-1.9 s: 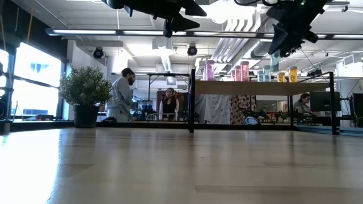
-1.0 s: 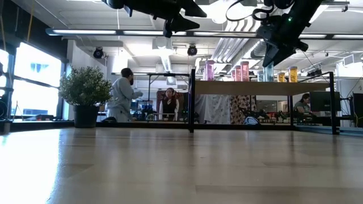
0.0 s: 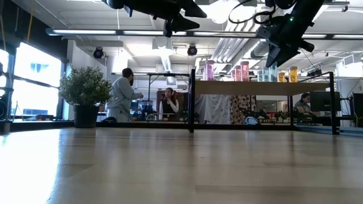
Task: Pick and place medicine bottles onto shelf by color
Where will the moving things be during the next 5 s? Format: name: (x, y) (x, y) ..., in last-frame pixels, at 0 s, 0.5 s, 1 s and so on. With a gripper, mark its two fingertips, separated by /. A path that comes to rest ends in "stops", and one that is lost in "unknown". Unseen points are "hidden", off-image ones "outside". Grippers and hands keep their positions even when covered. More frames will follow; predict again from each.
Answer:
robot's left gripper: (199, 26)/(207, 17) (199, 26)/(207, 17) (199, 27)/(207, 18) (199, 31)/(206, 23) (176, 47)/(180, 38) (108, 52)/(108, 36) outside outside outside outside outside
robot's right gripper: (268, 67)/(273, 68) (268, 67)/(273, 69) (267, 65)/(275, 67) (265, 51)/(274, 54) (262, 33)/(269, 38) stops

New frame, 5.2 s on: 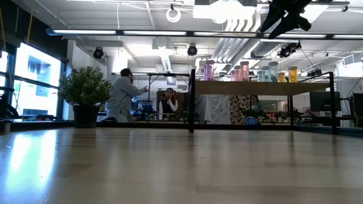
robot's left gripper: outside outside outside (143, 7)/outside outside outside (227, 9)/(228, 7) (227, 11)/(227, 9) (227, 8)/(228, 6) (227, 7)/(227, 4) (229, 1)/outside
robot's right gripper: (261, 33)/(268, 39) (261, 33)/(268, 39) (260, 27)/(266, 35) (262, 18)/(265, 29) (270, 4)/(265, 17) outside outside outside outside outside outside

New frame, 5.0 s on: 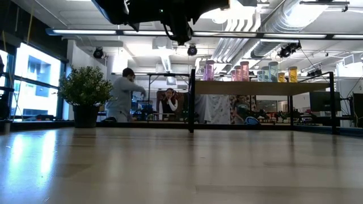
orange medicine bottle: (225, 1) (226, 1) (230, 0) hidden hidden (265, 3) (268, 7) (272, 15) (277, 23) (262, 8) hidden
robot's left gripper: (229, 1)/outside outside outside outside (222, 9)/(222, 0) (216, 17)/(216, 7) (209, 6)/outside (204, 8)/outside (204, 7)/outside (214, 5)/outside outside
robot's right gripper: outside outside outside outside outside outside (268, 11)/(272, 14) (282, 28)/(288, 30) (276, 27)/(281, 30) (253, 4)/(256, 9) outside

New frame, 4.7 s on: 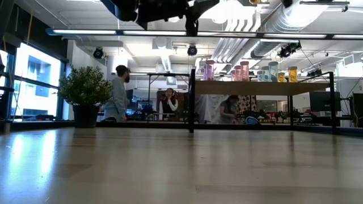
orange medicine bottle: (255, 0) hidden hidden hidden hidden hidden hidden hidden (222, 1) stops
robot's left gripper: (219, 2)/outside outside outside outside outside outside outside outside (227, 2)/outside (226, 6)/outside (226, 7)/(227, 0)

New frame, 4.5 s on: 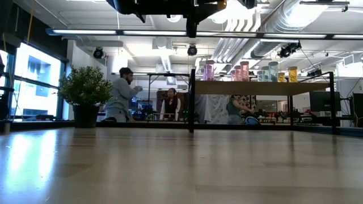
orange medicine bottle: (222, 2) (222, 3) (221, 3) (221, 3) (221, 3) (222, 6) (220, 15) (219, 20) (219, 22) (220, 24) (225, 26)
robot's left gripper: (226, 6)/outside (226, 7)/(227, 0) (226, 7)/(227, 0) (225, 8)/(227, 1) (226, 6)/outside (227, 11)/(228, 5) (224, 24)/(225, 18) (222, 31)/(223, 26) (222, 31)/(223, 26) (222, 31)/(223, 26) (221, 33)/(224, 24)
robot's right gripper: outside outside outside outside outside outside outside/(222, 8) (220, 5)/(219, 17) (219, 10)/(218, 19) (220, 12)/(219, 20) (221, 15)/(221, 22)

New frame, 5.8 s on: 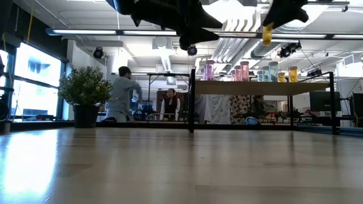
orange medicine bottle: (268, 33) (294, 44) (304, 53) (304, 58) (299, 63) (301, 66) (302, 70) (301, 71) stops
robot's right gripper: (263, 26)/(266, 30) (290, 38)/(296, 41) (299, 47)/(306, 49) (299, 53)/(307, 54) (294, 58)/(302, 59) (298, 62)/(307, 62) (297, 65)/(306, 65) (296, 67)/(305, 67) stops

